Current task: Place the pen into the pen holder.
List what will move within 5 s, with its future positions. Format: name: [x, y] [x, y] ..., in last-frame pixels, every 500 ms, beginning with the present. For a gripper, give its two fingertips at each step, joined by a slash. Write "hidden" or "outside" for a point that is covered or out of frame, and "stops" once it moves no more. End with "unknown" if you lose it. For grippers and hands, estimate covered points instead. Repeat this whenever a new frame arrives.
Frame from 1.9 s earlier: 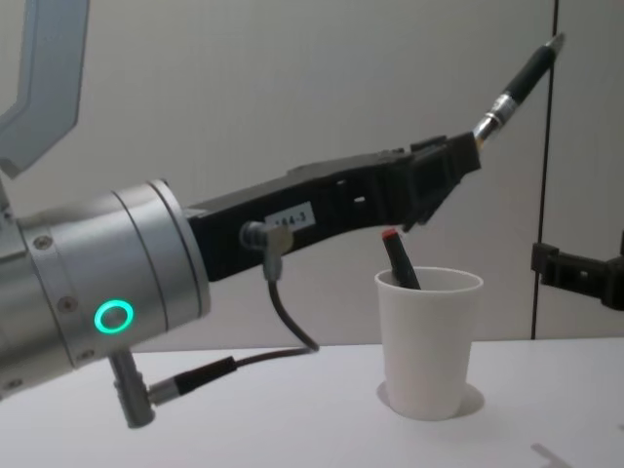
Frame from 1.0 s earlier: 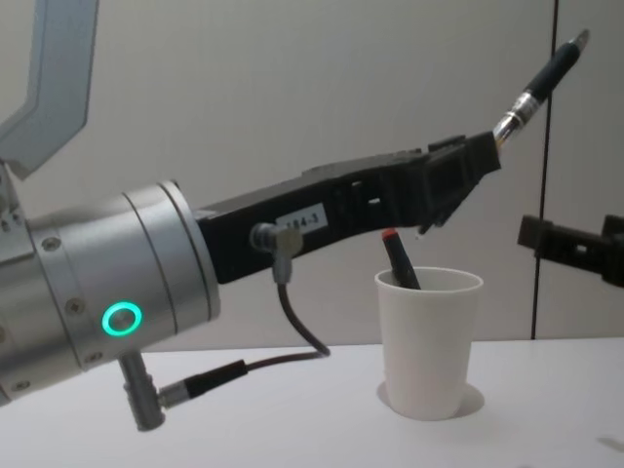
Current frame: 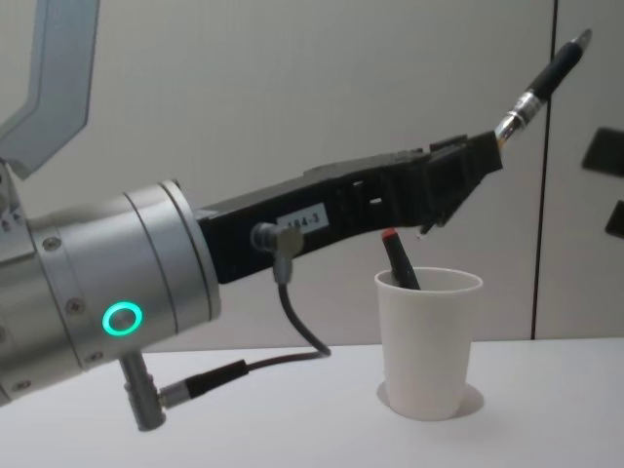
right gripper: [612, 220]/[591, 151] [621, 169]/[615, 79] [615, 108]/[622, 20] [599, 77]/[612, 0] [587, 77]/[597, 0] [581, 96]/[587, 0] [582, 130]/[582, 18] [560, 130]/[556, 20] [543, 129]/[538, 21] [530, 122]/[525, 21] [525, 107]/[520, 36]

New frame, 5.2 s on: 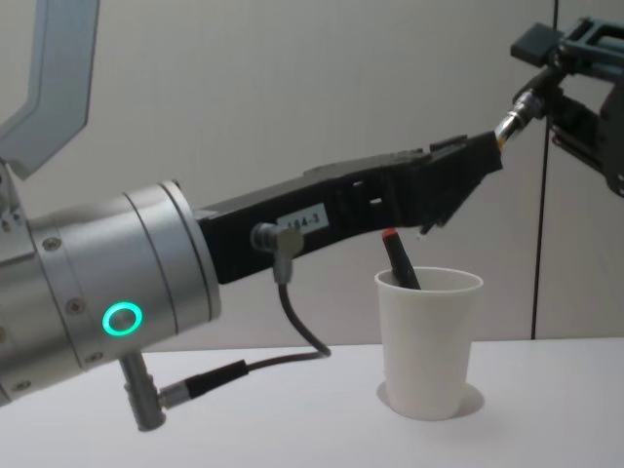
black and silver pen: [505, 135] [506, 132] [506, 132] [514, 124] [533, 105] [559, 95] [552, 95] [525, 106] [484, 134] [452, 181] [433, 237]
left gripper: [496, 151]/[487, 149] [496, 151]/[487, 149] [520, 148]/[454, 152] [538, 146]/[437, 154] [545, 145]/[429, 155] stops
right gripper: [525, 100]/[519, 46] [526, 81]/[524, 60] [526, 81]/[524, 60] [533, 73]/[531, 53] [552, 52]/[551, 34] [581, 35]/[578, 20] [561, 37]/[563, 31] [522, 53]/[528, 54] [475, 87]/[484, 90] [440, 135]/[449, 138] [422, 172]/[442, 176]

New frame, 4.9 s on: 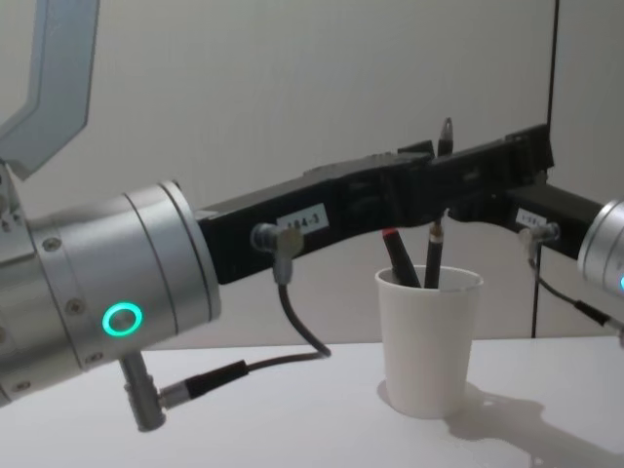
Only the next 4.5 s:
black and silver pen: [438, 220] [412, 306] [407, 323] stops
left gripper: [546, 145]/[427, 155] [546, 145]/[427, 155] [545, 146]/[426, 156] [543, 147]/[425, 157] [527, 159]/[413, 165] [458, 207]/[355, 197] [385, 235]/[291, 213] [329, 243]/[238, 213] [318, 241]/[226, 211] [311, 241]/[219, 210]
right gripper: [428, 170]/[437, 174] [400, 183]/[463, 185] [406, 181]/[483, 179] [421, 176]/[502, 168] [444, 180]/[528, 168] [498, 217]/[578, 208] [529, 250]/[616, 237] [538, 257]/[622, 245] stops

